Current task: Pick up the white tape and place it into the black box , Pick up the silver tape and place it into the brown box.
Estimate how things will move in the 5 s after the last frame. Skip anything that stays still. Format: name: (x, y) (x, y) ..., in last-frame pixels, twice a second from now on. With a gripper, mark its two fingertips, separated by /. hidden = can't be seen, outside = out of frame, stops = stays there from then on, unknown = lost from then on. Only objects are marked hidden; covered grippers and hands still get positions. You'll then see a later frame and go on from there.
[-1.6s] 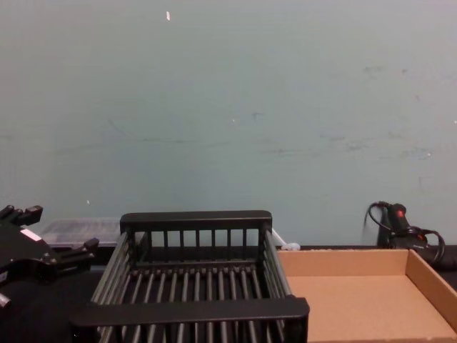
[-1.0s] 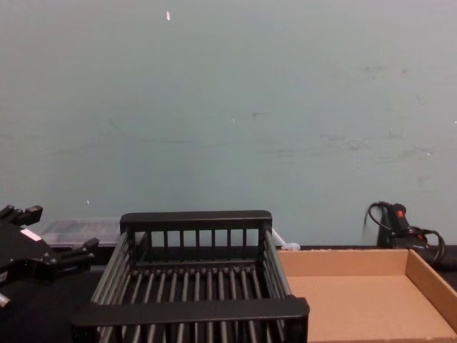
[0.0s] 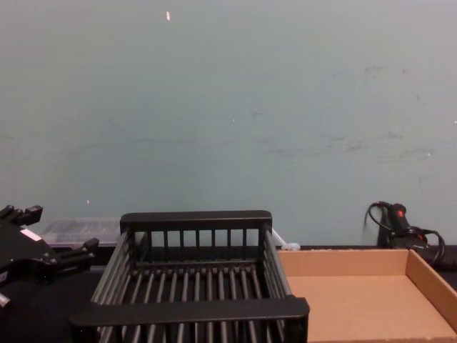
silver tape roll: hidden hidden hidden hidden hidden hidden hidden (333, 236) (319, 233) (304, 229) (330, 242)
right gripper: outside outside outside outside outside outside outside (338, 220)/(349, 213) (323, 217)/(334, 210) (309, 214)/(319, 206) (335, 227)/(345, 220)

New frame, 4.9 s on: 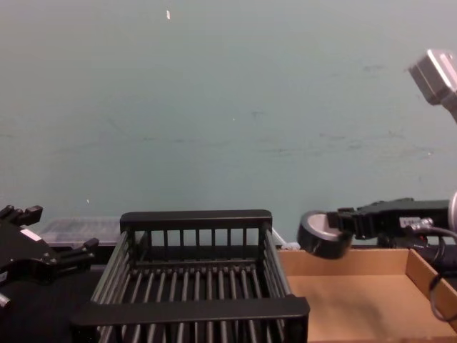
silver tape roll: (325, 235) (348, 265) (355, 291) (354, 310) stops
right gripper: (329, 220)/(340, 214) (352, 250)/(362, 244) (356, 262)/(372, 254) (349, 262)/(375, 251) (341, 264)/(382, 248) (343, 266)/(389, 247) (364, 275)/(409, 255) (407, 305)/(436, 281) (454, 337)/(456, 311) outside outside

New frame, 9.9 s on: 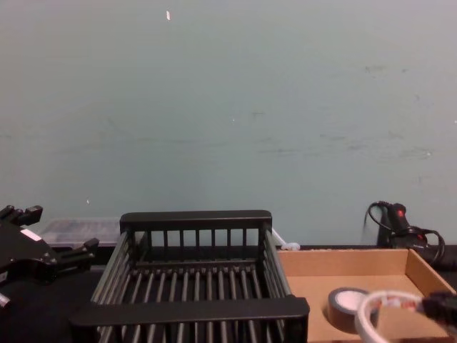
white tape roll: (407, 329) (375, 275) (334, 251) (303, 247) (274, 247) (245, 246) (249, 304) (246, 309) stops
right gripper: (421, 307)/(431, 300) (388, 255)/(396, 250) (348, 231)/(355, 226) (317, 228)/(325, 222) (289, 227)/(297, 222) (261, 227)/(268, 222) (257, 228)/(273, 219) (246, 233)/(281, 214) (242, 236)/(287, 211) (294, 208)/(344, 183) (356, 240)/(410, 207)

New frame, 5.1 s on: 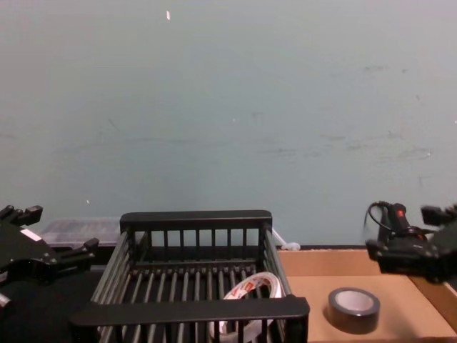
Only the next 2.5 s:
right gripper: (369, 249)/(423, 214) (383, 277)/(441, 242) (389, 272)/(448, 237) stops

